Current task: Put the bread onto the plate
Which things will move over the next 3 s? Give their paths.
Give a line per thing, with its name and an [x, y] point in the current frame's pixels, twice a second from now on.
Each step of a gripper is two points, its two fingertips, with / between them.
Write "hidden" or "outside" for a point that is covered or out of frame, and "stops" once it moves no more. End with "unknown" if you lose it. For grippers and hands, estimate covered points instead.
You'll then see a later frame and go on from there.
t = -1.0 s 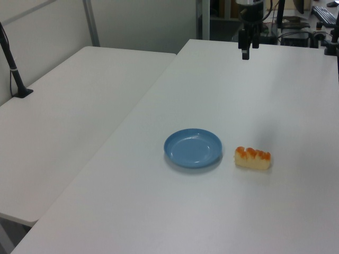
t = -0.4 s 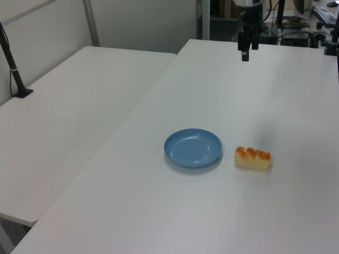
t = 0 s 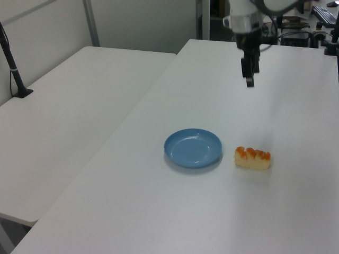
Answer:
golden bread roll: [252, 158] [252, 158] [251, 158] [237, 148] [205, 132] [194, 148] [194, 148]
gripper: [256, 71]/[250, 84] [258, 126]/[254, 143] [254, 152]/[251, 166] [238, 149]/[237, 152] [204, 131]/[202, 133] [198, 136]/[190, 146] [227, 75]/[216, 87]

